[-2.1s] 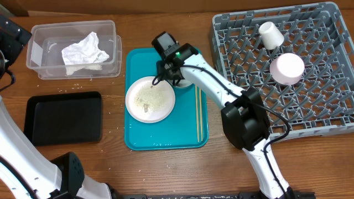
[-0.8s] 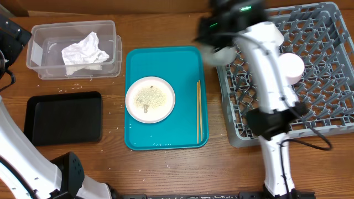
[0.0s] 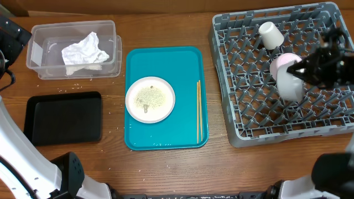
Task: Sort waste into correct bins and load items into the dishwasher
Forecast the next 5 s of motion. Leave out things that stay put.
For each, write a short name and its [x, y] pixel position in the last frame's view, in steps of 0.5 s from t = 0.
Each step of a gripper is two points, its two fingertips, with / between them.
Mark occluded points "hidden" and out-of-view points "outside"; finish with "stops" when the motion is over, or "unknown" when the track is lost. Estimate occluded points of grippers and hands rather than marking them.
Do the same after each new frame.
white bowl: [290, 82] [279, 85] [276, 91] [280, 101] [283, 107] [283, 107] [285, 109] stops
robot's right gripper: [289, 72]/[289, 72] [287, 75]/[287, 75] [280, 84]/[280, 84] [295, 86]/[295, 88] [326, 78]/[329, 82] [288, 88]/[288, 88] [292, 109]/[292, 109] [298, 100]/[298, 100] [214, 88]/[233, 88] [189, 111]/[197, 110] [192, 118]/[199, 117]

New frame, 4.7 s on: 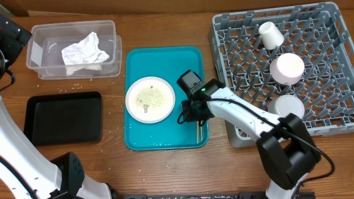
wooden chopstick: [197, 113] [196, 113] [196, 101] [214, 71] [240, 52] hidden hidden hidden hidden hidden hidden
wooden chopstick: [201, 110] [201, 110] [201, 109] [201, 109] [201, 109] [201, 109] [201, 109] [200, 109] [205, 92] [224, 50] hidden
robot's right gripper: [189, 117]/[196, 116] [192, 118]/[199, 117] [195, 118]/[196, 118] [218, 60]/[218, 60] [236, 64]/[240, 63] [218, 74]/[228, 73] [190, 99]/[201, 97] [192, 110]/[203, 108] [198, 112]/[198, 112] [225, 53]/[225, 53] [235, 66]/[240, 66]

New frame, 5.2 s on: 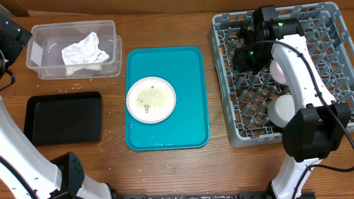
pale pink plate: [151, 100] [151, 100] [151, 100] [151, 100] [151, 100] [151, 100] [151, 101] [138, 93] [109, 87] [76, 92] [66, 97]
rice and food scraps: [152, 98] [152, 98] [152, 98] [152, 98] [152, 98] [152, 98] [152, 100] [138, 93] [109, 88] [77, 97] [68, 111]
robot's left gripper: outside/[17, 30] outside/[17, 30] [26, 56]/[41, 21] [148, 74]/[177, 66] [173, 85]/[189, 83] [174, 97]/[184, 96] [176, 100]/[176, 100] [169, 91]/[169, 91] [123, 69]/[123, 69] [88, 72]/[88, 72] [67, 70]/[67, 70]
robot's right gripper: [234, 69]/[241, 69] [276, 30]/[307, 40] [327, 36]/outside stops

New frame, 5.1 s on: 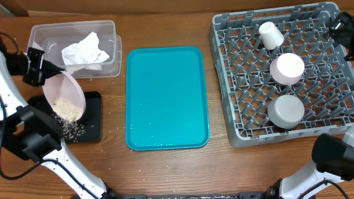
pale pink plate: [64, 97] [71, 96] [72, 91] [67, 95] [64, 87] [110, 89] [145, 93] [165, 98] [163, 102] stops
rice and food scraps: [67, 112] [72, 121] stops
robot's left gripper: [64, 70]/[64, 70] [62, 73]/[62, 73] [57, 71]/[57, 71] [51, 74]/[51, 74] [49, 67]/[49, 67] [117, 68]/[117, 68] [184, 86]/[184, 86] [183, 92]/[191, 91] [127, 43]/[152, 32] [52, 42]/[76, 21] [45, 43]/[69, 22]
robot's right gripper: [327, 36]/outside [327, 36]/outside [327, 36]/outside [327, 36]/outside [327, 36]/outside [327, 36]/outside [327, 36]/outside [331, 23]/outside [257, 24]/[278, 36] [178, 86]/[199, 85] [178, 102]/[191, 101]

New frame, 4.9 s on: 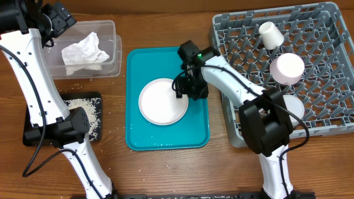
pale pink plate: [163, 102] [161, 102] [221, 48] [251, 27] [254, 27] [254, 27] [250, 27] [241, 31] [231, 38] [227, 40] [227, 40]
robot's right gripper: [177, 99]/[192, 99] [185, 104]/[185, 104] [248, 41]/[248, 41] [279, 30]/[279, 30] [262, 32]/[273, 34] [274, 10]/[278, 12] [296, 12]/[296, 12] [267, 16]/[267, 16] [300, 26]/[300, 26] [261, 83]/[289, 87] [278, 122]/[311, 114]

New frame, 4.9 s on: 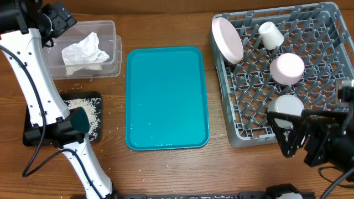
robot's left gripper: [45, 43]/[70, 22] [45, 43]/[70, 22] [45, 43]/[70, 22] [45, 43]/[70, 22] [45, 43]/[70, 22] [45, 43]/[70, 22] [45, 43]/[70, 22] [51, 50]/[77, 31] [99, 77]/[130, 71] [101, 116]/[131, 114] [103, 114]/[132, 113]
robot's right gripper: [277, 118]/[308, 113] [295, 156]/[332, 142] [280, 139]/[315, 131] [256, 110]/[285, 103] [255, 110]/[284, 105] [255, 112]/[283, 111] stops

